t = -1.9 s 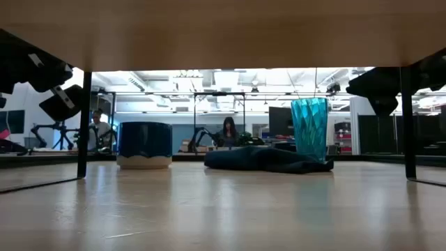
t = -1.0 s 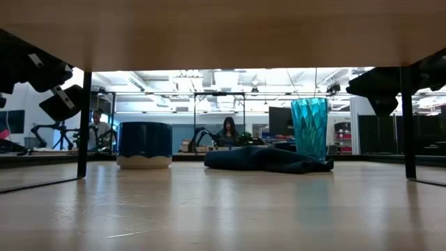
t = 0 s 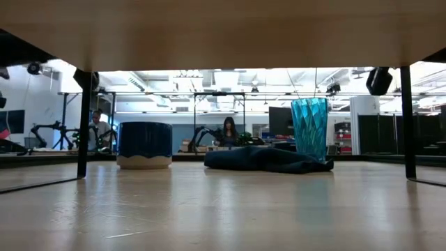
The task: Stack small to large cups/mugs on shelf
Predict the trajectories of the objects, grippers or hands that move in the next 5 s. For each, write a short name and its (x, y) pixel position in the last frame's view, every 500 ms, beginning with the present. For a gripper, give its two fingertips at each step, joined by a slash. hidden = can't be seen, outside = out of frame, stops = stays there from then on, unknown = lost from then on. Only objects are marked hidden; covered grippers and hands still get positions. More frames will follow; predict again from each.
left gripper: (102, 50)/(96, 45) (99, 46)/(93, 40) outside outside outside outside (118, 110)/(111, 113) (119, 121)/(112, 123) (122, 117)/(114, 119) stops
right gripper: (343, 56)/(346, 50) (346, 51)/(348, 45) (345, 45)/(348, 40) outside outside outside outside outside outside outside outside

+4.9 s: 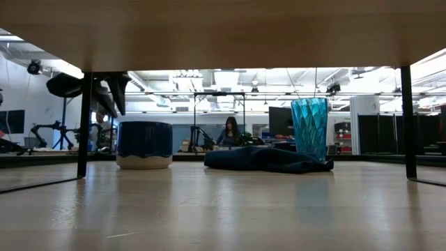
blue mug with cream base: (144, 145) (144, 145) (136, 144) (132, 142) (132, 143) (132, 144) (132, 146) (132, 146) (125, 146) (127, 145) (133, 145)
left gripper: (124, 116)/(116, 119) (126, 128)/(119, 131) (128, 130)/(123, 131) (131, 129)/(127, 130) (135, 126)/(131, 127) (140, 123)/(136, 124) (145, 121)/(141, 121) (120, 136)/(117, 136) (101, 136)/(96, 135) (103, 132)/(98, 132) (117, 120)/(112, 122)

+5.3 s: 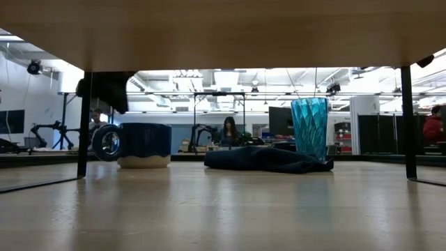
blue mug with cream base: (137, 145) (137, 145) (137, 145) (138, 143) (139, 134) hidden hidden hidden hidden hidden hidden
left gripper: (127, 112)/(121, 114) (124, 128)/(117, 128) (127, 134)/(116, 134) (126, 135)/(118, 134) (128, 123)/(120, 123) outside outside outside outside outside outside

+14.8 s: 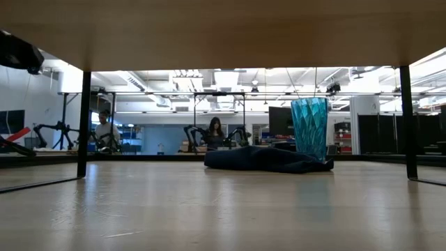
light gray cup: hidden hidden hidden (10, 115) (18, 122) (23, 128) (23, 131) (23, 134) stops
left gripper: outside outside outside outside (1, 98)/(0, 98) (2, 99)/(0, 99) (2, 102)/(0, 102) (2, 104)/(0, 104) (5, 107)/(0, 107) (4, 106)/(0, 106) (10, 106)/(0, 106)

